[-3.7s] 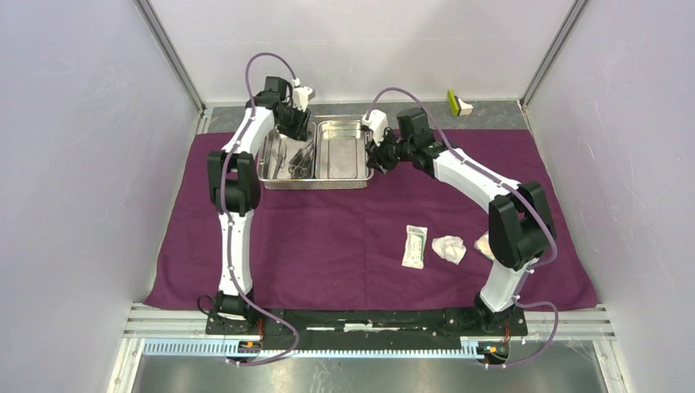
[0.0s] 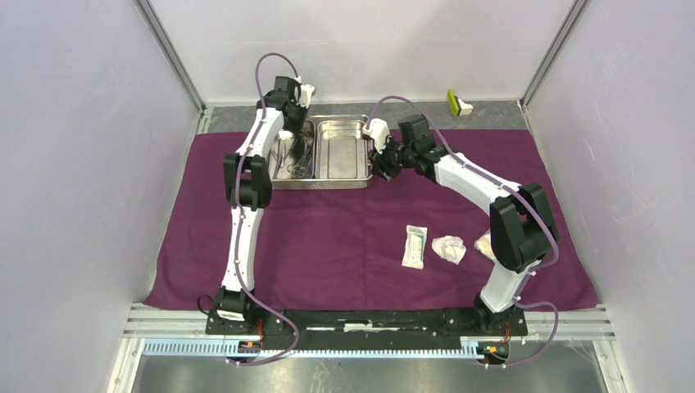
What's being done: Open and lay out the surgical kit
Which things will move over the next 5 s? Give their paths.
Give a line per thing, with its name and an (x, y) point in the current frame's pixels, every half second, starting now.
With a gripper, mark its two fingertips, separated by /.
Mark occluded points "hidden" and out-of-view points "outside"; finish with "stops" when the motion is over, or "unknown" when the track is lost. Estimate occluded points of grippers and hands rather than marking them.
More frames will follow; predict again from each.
thin metal surgical instrument: (302, 155) (300, 155) (299, 154) (297, 154) (296, 153) (295, 153) (295, 153) (295, 153) (295, 153) (298, 148) (305, 138)
robot's right gripper: (372, 171)/(377, 163) (371, 172)/(376, 164) (371, 172)/(375, 164) (371, 173)/(375, 165) (370, 174)/(374, 166) (370, 174)/(374, 166) (370, 174)/(374, 166) (370, 174)/(374, 166) (370, 174)/(374, 167) (368, 176)/(373, 169) (354, 156)/(359, 150)

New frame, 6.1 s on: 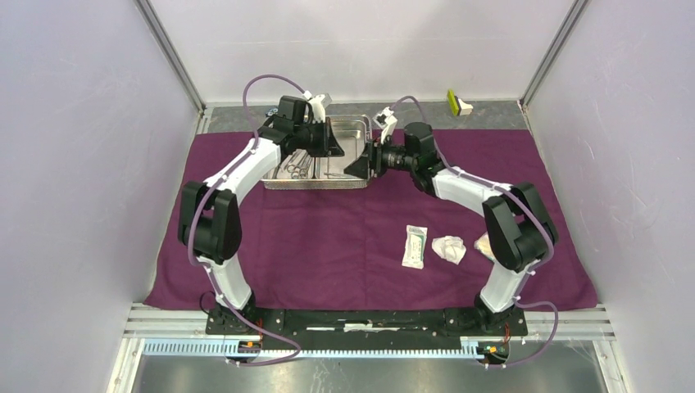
thin metal surgical instrument: (338, 174) (339, 175) (340, 174) (341, 169) (344, 160) (347, 150) (346, 151) (344, 153) (343, 155) (345, 157) (351, 158)
robot's left gripper: (343, 153)/(343, 153) (334, 150)/(341, 151) (327, 158)/(339, 167) (331, 164)/(339, 177) (335, 163)/(336, 165) (336, 155)/(336, 155) (342, 141)/(344, 144) (348, 142)/(356, 150) (356, 144)/(360, 148) (360, 145)/(360, 146) (363, 148)/(364, 149)
robot's right gripper: (346, 170)/(355, 164) (370, 168)/(379, 157) (375, 174)/(384, 160) (382, 176)/(390, 163) (383, 173)/(391, 161) (384, 171)/(392, 160) (385, 171)/(393, 160) (388, 172)/(396, 161) stops

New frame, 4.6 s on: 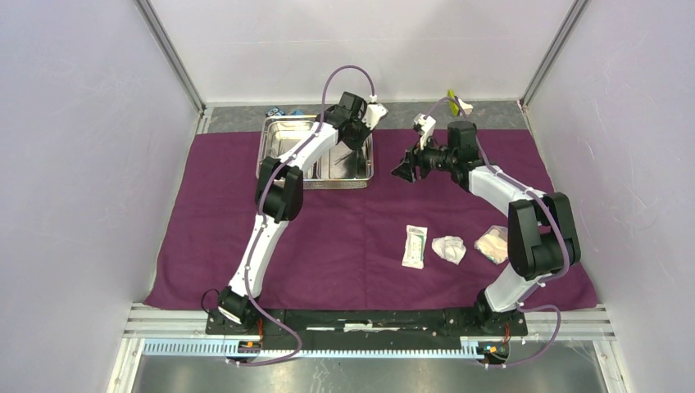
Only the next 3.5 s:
robot's left gripper: (361, 146)/(362, 147) (364, 148)/(364, 149) (363, 149)/(363, 150) (359, 147)/(363, 151) (353, 142)/(356, 147) (339, 139)/(347, 146) (319, 131)/(334, 138) (290, 133)/(307, 138)
robot's right gripper: (392, 171)/(401, 161) (393, 171)/(401, 161) (393, 170)/(401, 160) (393, 170)/(401, 161) (393, 171)/(401, 161) (388, 161)/(398, 151) (348, 143)/(358, 133) (342, 153)/(350, 144)

